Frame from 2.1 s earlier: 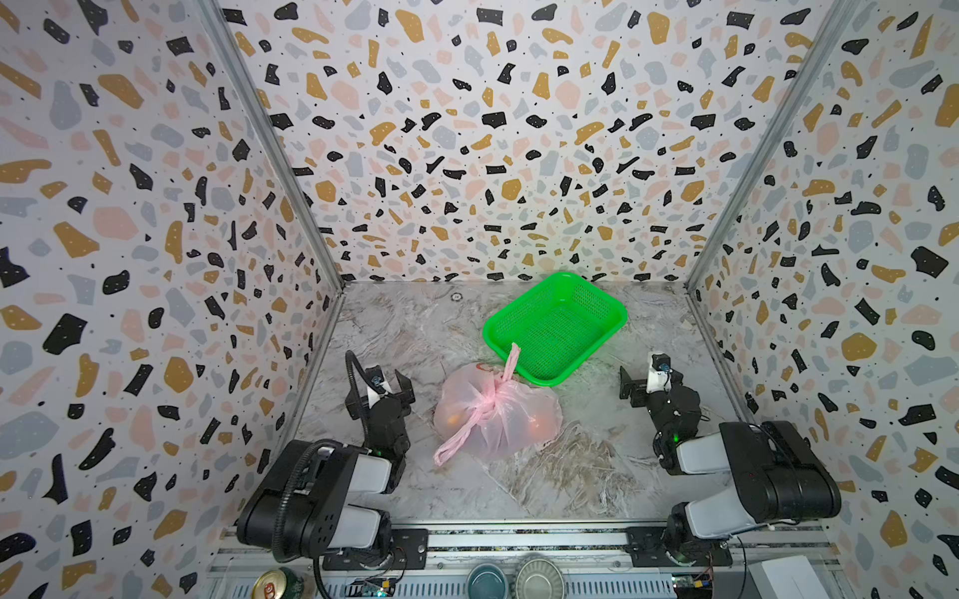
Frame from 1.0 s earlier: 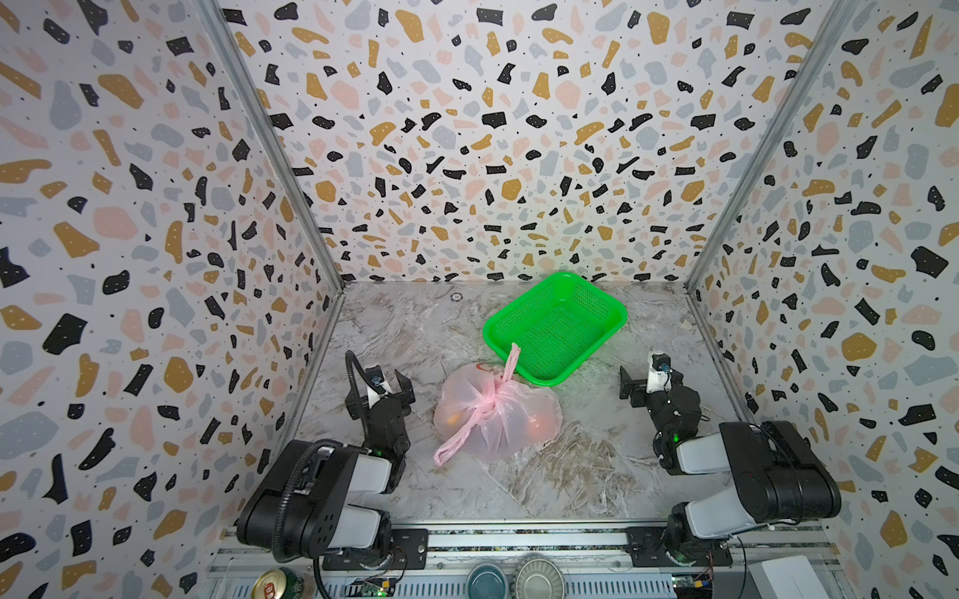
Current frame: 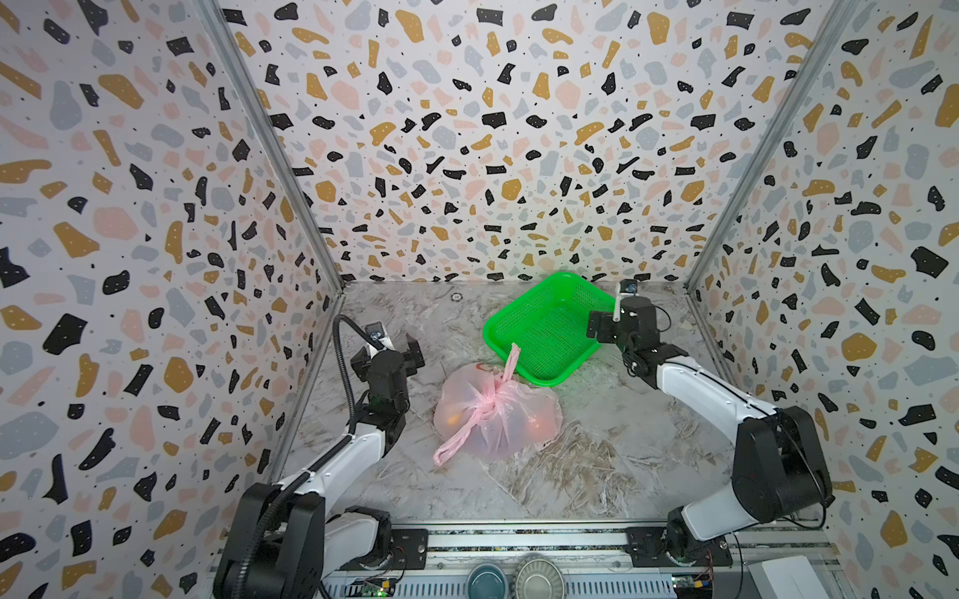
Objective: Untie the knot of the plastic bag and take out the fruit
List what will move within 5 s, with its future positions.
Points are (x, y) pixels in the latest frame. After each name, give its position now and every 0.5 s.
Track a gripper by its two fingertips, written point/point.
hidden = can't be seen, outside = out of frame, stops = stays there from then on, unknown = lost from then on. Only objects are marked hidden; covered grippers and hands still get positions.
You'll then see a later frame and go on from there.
green plastic basket: (554, 326) (554, 326) (554, 326) (567, 336) (586, 343) (587, 343) (593, 343) (614, 341) (637, 337) (648, 334) (658, 331)
left gripper: (408, 335)/(420, 347) (430, 338)/(437, 352) (433, 336)/(440, 349) (437, 344)/(445, 356) (440, 349)/(448, 362) (448, 356)/(454, 371) (454, 362)/(458, 376) stops
right gripper: (590, 313)/(587, 334) (565, 328)/(565, 352) (562, 342)/(564, 363) (595, 344)/(597, 365) (599, 322)/(601, 346) (536, 317)/(538, 341) (526, 329)/(529, 352) (547, 329)/(553, 351) (570, 333)/(577, 354) (579, 327)/(588, 346) (582, 326)/(592, 345)

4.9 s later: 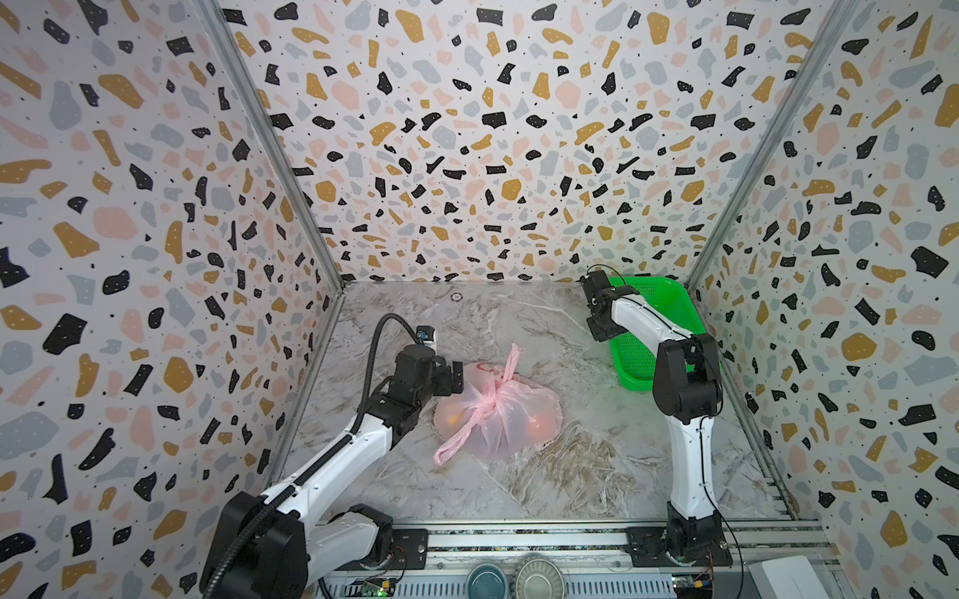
pink plastic bag of fruit: (496, 410) (496, 410) (496, 410) (498, 407) (508, 400) (521, 394) (521, 394) (521, 394) (523, 392) (526, 388) (529, 384)
left gripper: (457, 362)/(462, 377) (453, 367)/(456, 381) (451, 369)/(454, 383) (456, 369)/(457, 385) (476, 372)/(468, 397) (500, 381)/(482, 403) (511, 381)/(496, 396) (511, 380)/(504, 388) (506, 378)/(503, 382) (489, 372)/(486, 377) (470, 363)/(467, 368)
right gripper: (587, 322)/(596, 340) (548, 355)/(562, 375) (517, 394)/(536, 412) (517, 401)/(525, 408) (536, 394)/(541, 398) (548, 387)/(553, 392) (548, 391)/(553, 395) (548, 391)/(553, 395) (554, 386)/(559, 391) (573, 375)/(577, 380) (589, 370)/(592, 376)

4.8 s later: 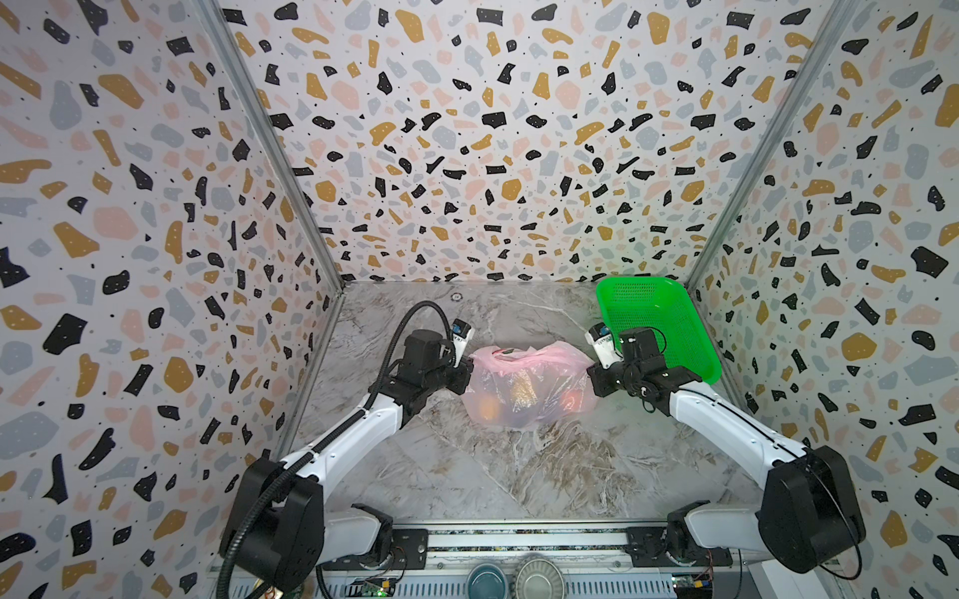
left gripper: (472, 367)/(469, 371) (466, 358)/(463, 363) (465, 347)/(460, 361) (469, 342)/(460, 368) (475, 348)/(464, 375) (491, 356)/(478, 383) (527, 343)/(514, 370) (538, 356)/(521, 380) (522, 353)/(513, 365) (507, 340)/(502, 346) (499, 327)/(495, 333)
right gripper: (587, 370)/(590, 376) (592, 371)/(595, 377) (582, 367)/(591, 380) (553, 370)/(571, 390) (545, 373)/(557, 385) (568, 347)/(572, 353) (581, 355)/(586, 361) (581, 358)/(586, 364) (584, 360)/(589, 366) (588, 363)/(592, 369) (584, 354)/(593, 367)

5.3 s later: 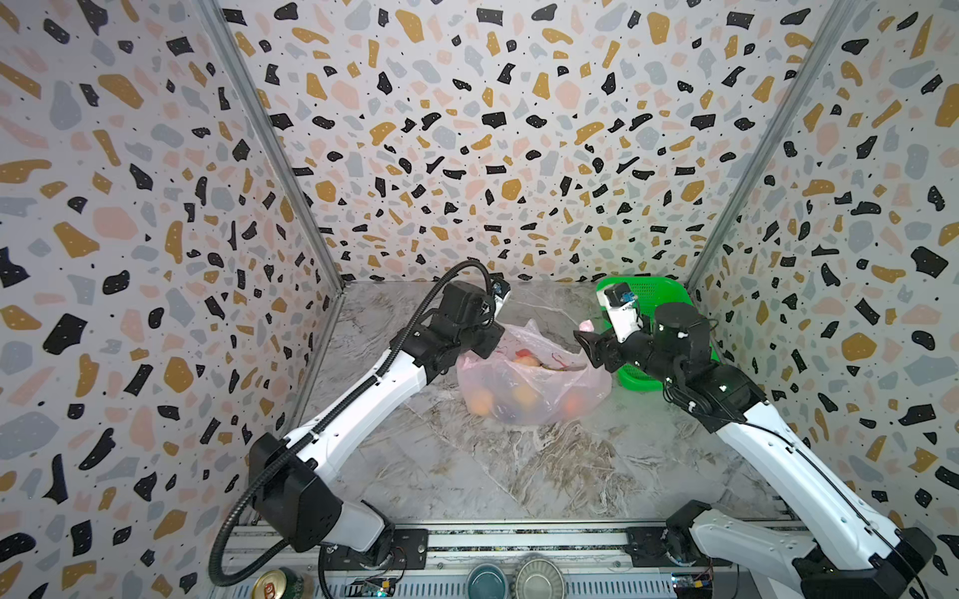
left gripper: (502, 329)/(498, 335) (506, 331)/(501, 338) (512, 330)/(503, 344) (519, 328)/(505, 353) (536, 347)/(520, 377) (526, 358)/(521, 365) (501, 340)/(496, 347) (512, 341)/(505, 358) (524, 341)/(514, 368) (503, 329)/(500, 338) (494, 335)/(491, 344)
right gripper: (574, 334)/(590, 359) (533, 344)/(556, 363) (526, 339)/(545, 352) (542, 325)/(549, 332) (545, 319)/(550, 325) (545, 319)/(550, 325) (542, 320)/(547, 325) stops

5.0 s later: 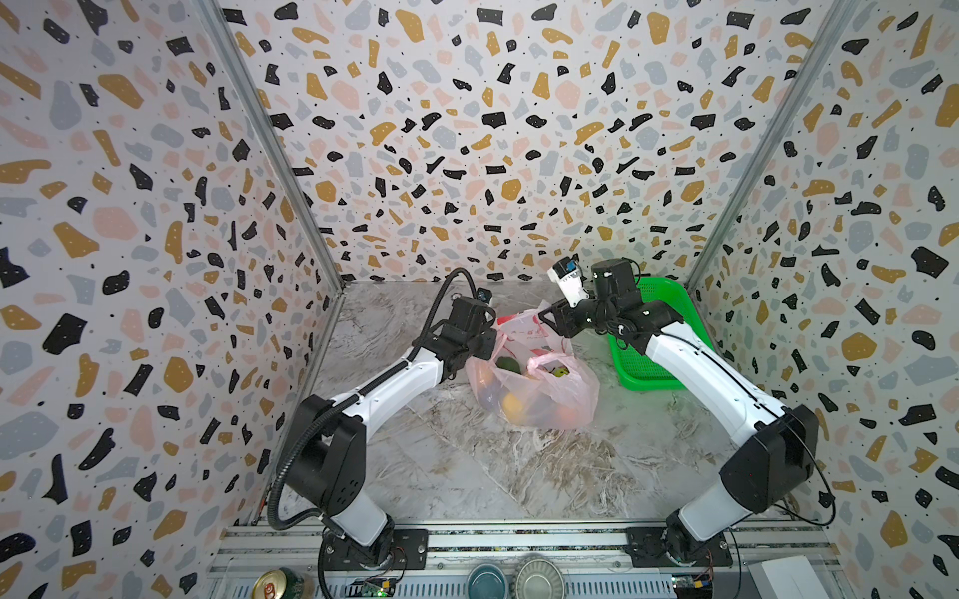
pink plastic bag of fruit: (533, 377) (529, 374) (526, 379) (523, 385) (520, 382) (508, 367) stops
left gripper: (494, 335)/(491, 344) (498, 338)/(493, 346) (496, 347)/(492, 354) (497, 356)/(493, 363) (496, 355)/(493, 363) (498, 354)/(493, 365) (504, 342)/(498, 365) (485, 335)/(482, 346) (487, 334)/(484, 343) (499, 338)/(494, 347) (502, 346)/(498, 355)
right gripper: (538, 314)/(547, 323) (523, 299)/(548, 316) (506, 364)/(526, 374) (512, 368)/(524, 381) (508, 365)/(517, 376) (524, 330)/(529, 346) (519, 337)/(523, 358) (529, 338)/(533, 356) (533, 334)/(538, 356) (521, 334)/(527, 361) (509, 331)/(514, 355)

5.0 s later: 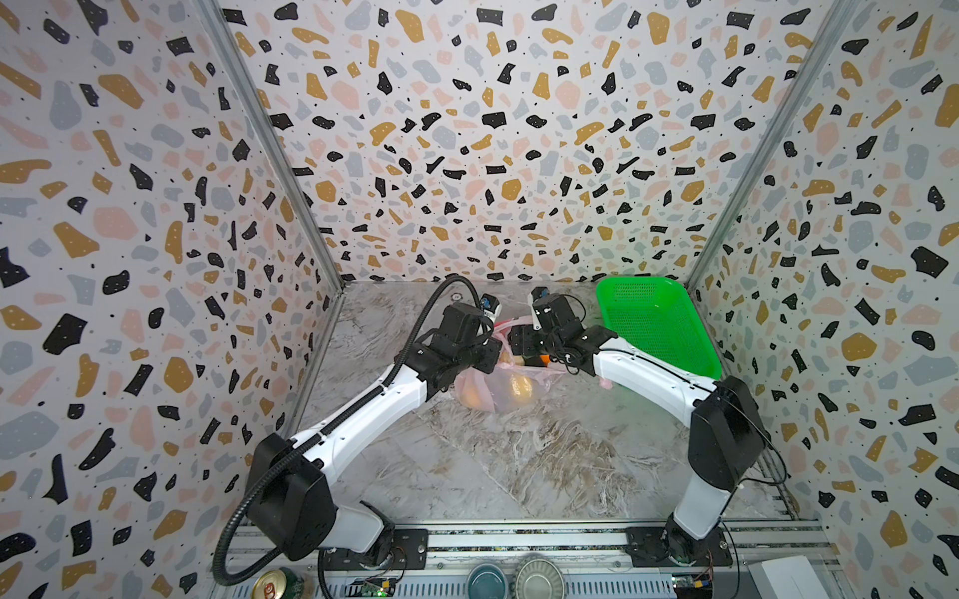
pink plastic bag of fruit: (512, 368) (512, 382) (512, 398) (517, 391) (527, 389) (527, 389) (527, 388) (526, 386) (524, 386) (521, 380) (526, 373)
left gripper: (502, 346)/(498, 355) (499, 354)/(494, 363) (497, 360)/(492, 371) (506, 359)/(496, 385) (508, 368)/(501, 388) (485, 376)/(481, 385) (485, 371)/(481, 382) (489, 373)/(484, 384) (491, 379)/(485, 389) stops
right gripper: (509, 331)/(514, 355) (508, 371)/(517, 393) (509, 416)/(524, 436) (523, 391)/(532, 416) (539, 370)/(541, 395) (550, 367)/(551, 392) (551, 371)/(551, 392) (521, 369)/(517, 389) (501, 356)/(506, 379) (502, 337)/(508, 361) (505, 394)/(518, 418)

